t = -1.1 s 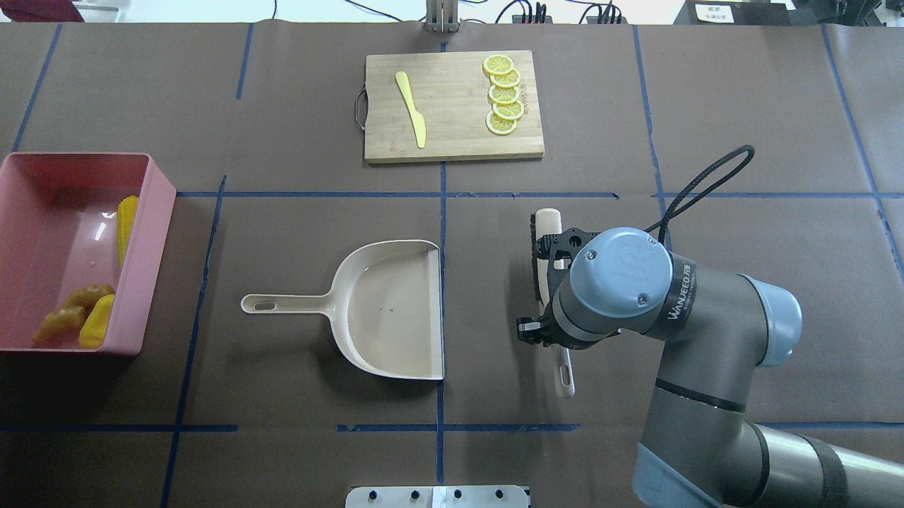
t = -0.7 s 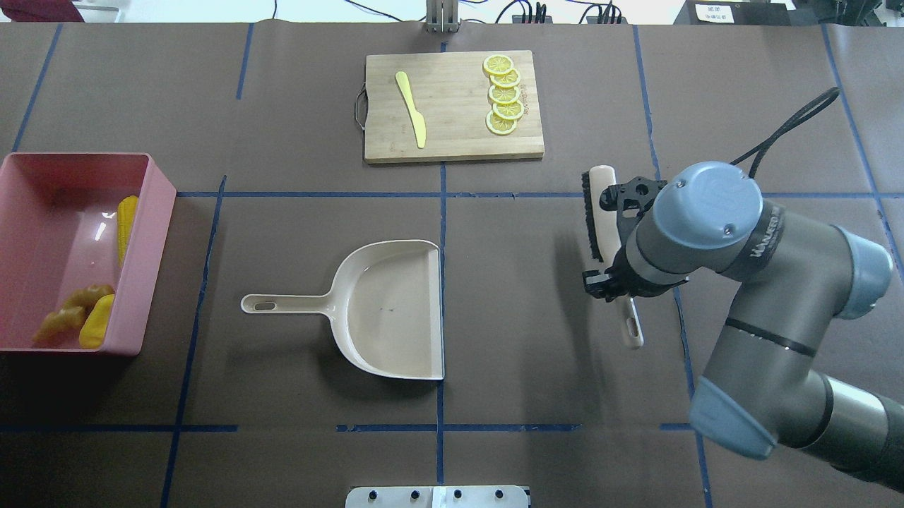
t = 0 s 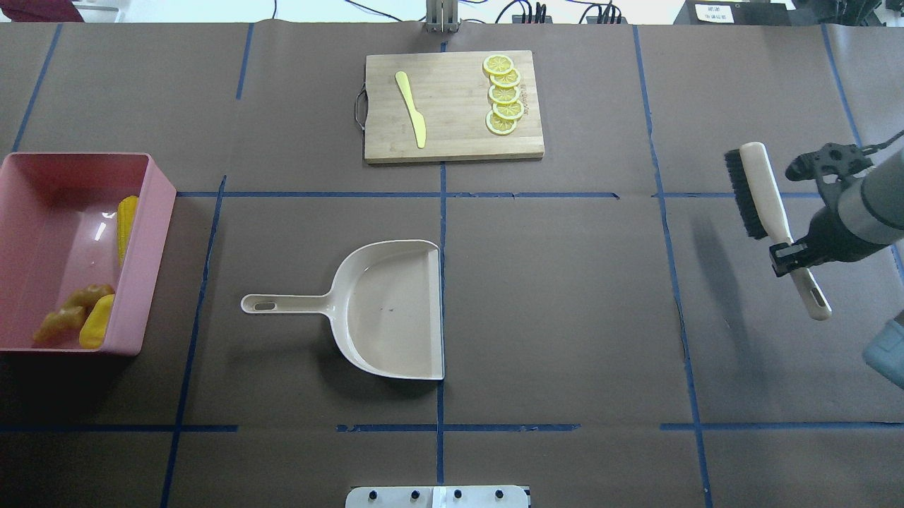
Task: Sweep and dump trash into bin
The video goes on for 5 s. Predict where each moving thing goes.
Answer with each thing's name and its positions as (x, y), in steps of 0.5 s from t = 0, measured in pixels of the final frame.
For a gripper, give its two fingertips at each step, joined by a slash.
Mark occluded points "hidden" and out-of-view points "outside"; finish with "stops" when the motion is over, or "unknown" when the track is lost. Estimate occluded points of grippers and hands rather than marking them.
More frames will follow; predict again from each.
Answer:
white hand brush with black bristles: (774, 222) (802, 253) (830, 284) (829, 299) stops
robot's right gripper: (769, 271)/(784, 267) (835, 311)/(850, 309) (834, 328)/(849, 326) (825, 340)/(842, 337) (811, 326)/(863, 318) (880, 273)/outside outside outside stops

